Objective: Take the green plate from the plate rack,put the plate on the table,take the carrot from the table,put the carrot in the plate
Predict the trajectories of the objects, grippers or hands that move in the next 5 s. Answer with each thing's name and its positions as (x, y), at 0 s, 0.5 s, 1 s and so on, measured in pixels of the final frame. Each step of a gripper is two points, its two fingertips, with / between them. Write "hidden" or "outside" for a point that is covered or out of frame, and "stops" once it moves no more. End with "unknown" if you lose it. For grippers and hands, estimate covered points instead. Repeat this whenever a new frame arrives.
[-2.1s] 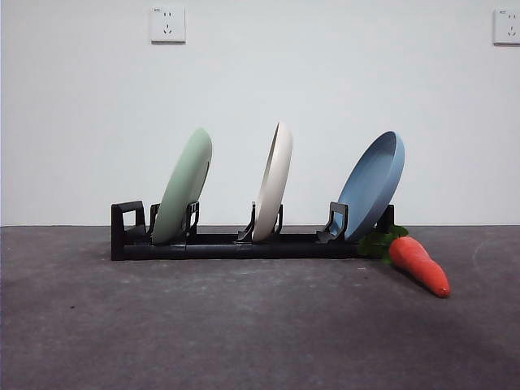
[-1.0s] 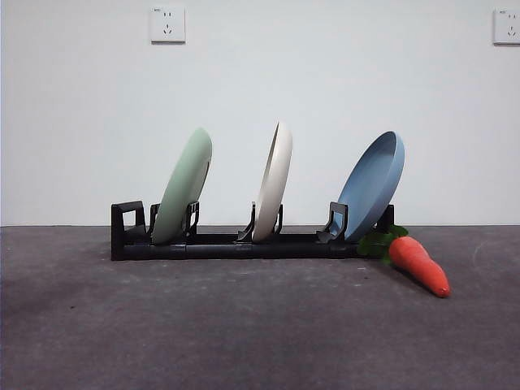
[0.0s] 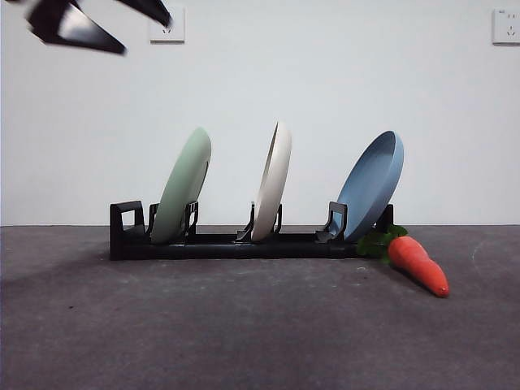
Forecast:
green plate: (182, 186) (182, 186) (182, 185) (179, 154) (167, 60) (201, 152) (247, 268) (253, 284) stops
left gripper: (125, 51)/(171, 24) (177, 160)/(220, 155) (190, 160)/(209, 160) (182, 123)/(199, 126) (171, 22)/(186, 29) (215, 141)/(228, 153) (268, 291)/(286, 300) (279, 254)/(307, 259) (279, 143)/(310, 161) outside outside
right gripper: outside outside outside outside outside outside outside outside (448, 91)/(498, 120) (405, 201)/(460, 214) (397, 263)/(430, 253)

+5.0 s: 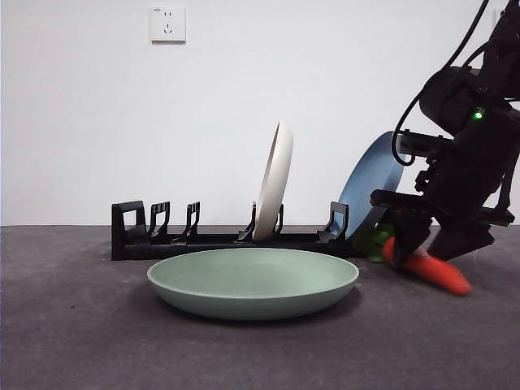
orange carrot with green leaves: (414, 260) (343, 172) (247, 260) (245, 264) stops
right gripper: (396, 266)/(429, 254) (327, 178)/(360, 169) (235, 271)/(272, 259) (246, 224)/(303, 230) (310, 60)/(398, 110) outside outside outside outside outside outside

